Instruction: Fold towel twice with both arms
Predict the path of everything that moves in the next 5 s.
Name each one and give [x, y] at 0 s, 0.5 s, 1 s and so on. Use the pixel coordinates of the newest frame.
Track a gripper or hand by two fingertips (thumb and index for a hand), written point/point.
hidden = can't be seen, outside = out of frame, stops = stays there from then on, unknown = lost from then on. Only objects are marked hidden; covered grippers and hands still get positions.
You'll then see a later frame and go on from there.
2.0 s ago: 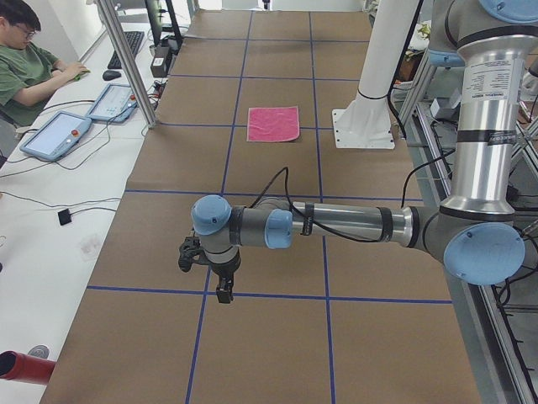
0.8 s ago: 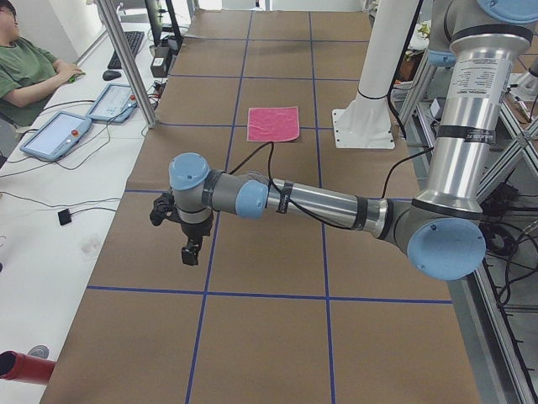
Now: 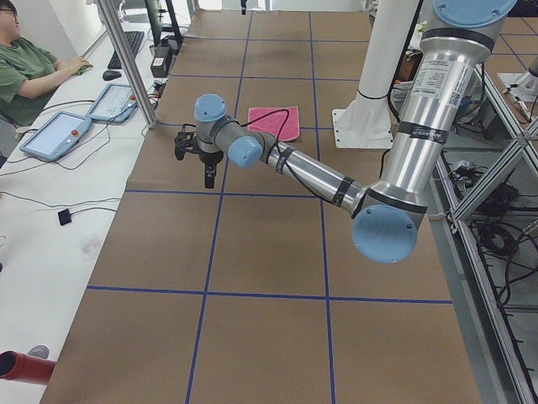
long stick with green handle: [83, 69] [81, 65] [81, 59] [80, 52] [80, 45] [80, 43] [79, 43] [79, 44] [76, 40] stops
hand on the left: [82, 60]/[89, 63] [80, 62]/[87, 66] [75, 62]/[82, 65] [69, 60]/[76, 63] [64, 58]/[69, 61] [60, 58]/[65, 62] [58, 59]/[64, 63] [57, 60]/[62, 65] [52, 54]/[59, 57] stops
hand on the right: [71, 66]/[77, 66] [72, 63]/[80, 63] [71, 64]/[78, 65] [67, 66]/[72, 70] [64, 68]/[67, 74] [62, 69]/[64, 76] stops
robot's left gripper: [210, 187]/[213, 165] [247, 156]/[243, 136] [281, 140]/[273, 122] [297, 137]/[289, 121] [298, 139]/[291, 124] [301, 140]/[294, 126] [300, 137]/[296, 129] [298, 132]/[298, 132] stops
robot's right gripper: [246, 13]/[247, 8] [245, 28]/[247, 25] [254, 45]/[256, 44] [257, 50]/[260, 50] [258, 51]/[260, 51] [258, 52]/[260, 51] [258, 52]/[260, 51] [262, 57]/[265, 56] [272, 78]/[275, 76] [284, 97]/[288, 93] [291, 103]/[294, 99]

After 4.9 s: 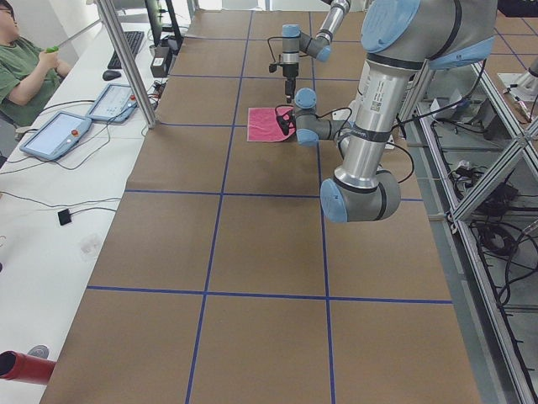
pink and grey towel: [273, 124] [273, 124] [273, 124] [273, 124] [273, 124] [270, 123] [267, 123] [264, 123] [262, 123] stops
long stick with green handle: [73, 36] [74, 38] [75, 40] [76, 41] [76, 42] [78, 43] [79, 44] [80, 45] [79, 45] [79, 45] [68, 41]
hand on the left: [50, 51]/[57, 54] [51, 54]/[58, 56] [52, 56]/[59, 58] [53, 57]/[60, 60] [54, 59]/[60, 61] [55, 61]/[62, 63] [56, 63]/[63, 66] [57, 65]/[65, 67] [56, 65]/[64, 67] [55, 65]/[63, 67] [50, 65]/[58, 68]
robot's left gripper: [298, 130]/[298, 130] [298, 130]/[298, 130] [297, 130]/[297, 130] [297, 130]/[297, 130] [298, 130]/[297, 129] [298, 127]/[297, 127] [293, 123]/[293, 122] [281, 120]/[281, 120] [271, 122]/[271, 121] [264, 128]/[264, 128] [263, 132]/[263, 132]
robot's right gripper: [291, 103]/[294, 99] [293, 105]/[295, 101] [295, 107]/[297, 103] [295, 109]/[297, 105] [295, 109]/[296, 107] [295, 108]/[295, 108] [289, 104]/[289, 104] [279, 102]/[279, 102] [272, 103]/[272, 103] [266, 101]/[266, 101] [262, 102]/[262, 102]

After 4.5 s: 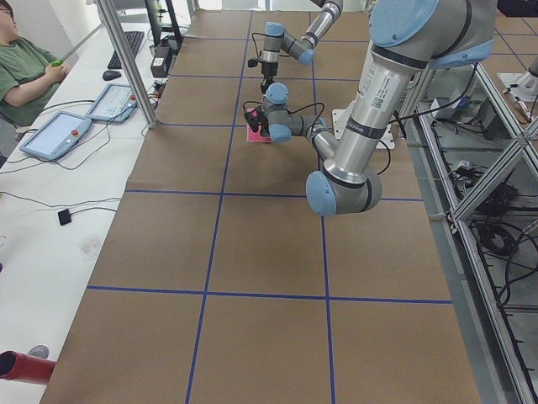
long stick with green handle: [79, 45] [68, 41] [56, 36] [45, 32] [40, 30] hidden hidden hidden hidden hidden hidden
hand on the left: [55, 65]/[63, 67] [50, 65]/[58, 68] [45, 65]/[52, 68] [40, 65]/[47, 68] [39, 62]/[45, 68] [34, 83]/[39, 88] [26, 117]/[30, 122] [24, 127]/[28, 131] stops
robot's left gripper: [264, 128]/[264, 128] [263, 132]/[263, 132] [261, 132]/[261, 132] [260, 132]/[260, 132] [259, 130]/[259, 130] [257, 131]/[255, 128] [257, 133]/[253, 125] [253, 134]/[242, 118] [242, 133]/[231, 117] stops
robot's right gripper: [266, 101]/[266, 101] [262, 102]/[262, 102] [259, 100]/[259, 100] [257, 100]/[257, 100] [256, 101]/[256, 101] [255, 101]/[256, 101] [250, 99]/[257, 95] [251, 97]/[259, 94] [254, 98]/[262, 93] [260, 103]/[268, 98] [265, 107]/[272, 102]

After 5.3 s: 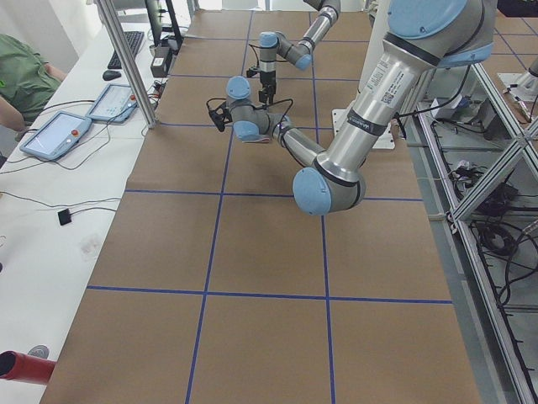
pink and grey towel: [257, 125] [262, 125] [267, 125] [272, 125] [278, 131] [280, 135] stops
robot's left gripper: [241, 134]/[230, 117] [240, 134]/[229, 117] [236, 134]/[225, 117] [234, 136]/[223, 119] [231, 142]/[221, 125] [229, 147]/[219, 129] [229, 147]/[219, 129] [230, 145]/[220, 127] [247, 138]/[236, 122] [270, 131]/[258, 116] [281, 134]/[269, 119]
robot's right gripper: [266, 108]/[272, 103] [269, 107]/[269, 106] [275, 104]/[275, 104] [291, 105]/[291, 104] [296, 116]/[296, 116] [295, 126]/[295, 126] [295, 128]/[297, 125] [283, 118]/[290, 113] [260, 94]/[268, 91] [251, 77]/[257, 75] [249, 75]/[255, 73]

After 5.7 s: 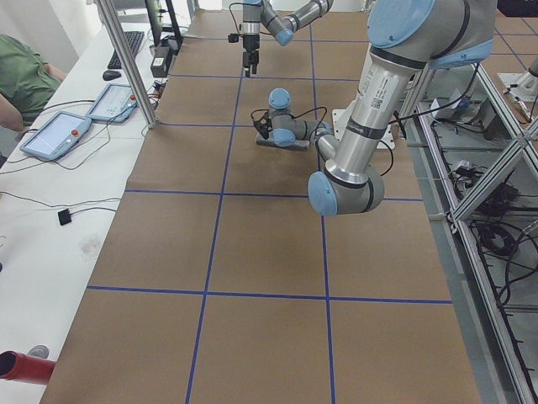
robot's left gripper: [282, 140]/[271, 126] [281, 141]/[270, 127] [277, 144]/[266, 130] [280, 145]/[268, 130] [291, 142]/[280, 127] [305, 147]/[295, 132] [309, 149]/[300, 135] [306, 146]/[302, 140] [303, 141]/[303, 141] [303, 129]/[303, 128] [288, 129]/[287, 129]

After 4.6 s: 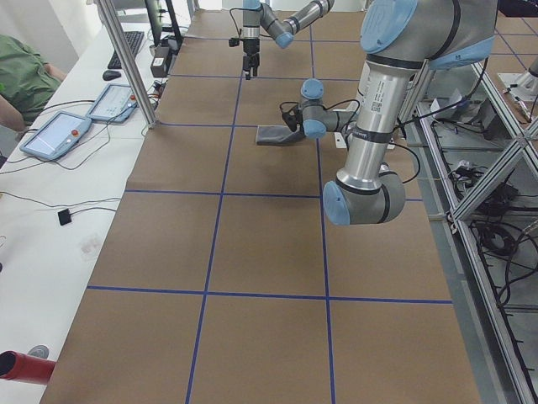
pink and grey towel: [282, 135] [276, 133] [270, 132] [264, 130] [262, 132] stops
robot's left gripper: [301, 127]/[301, 126] [282, 130]/[282, 130] [275, 121]/[275, 121] [265, 115]/[265, 115] [257, 117]/[257, 117] [251, 119]/[251, 118] [246, 125]/[246, 125] [250, 127]/[239, 119] [251, 128]/[236, 116] [244, 131]/[229, 119] [236, 134]/[221, 123]

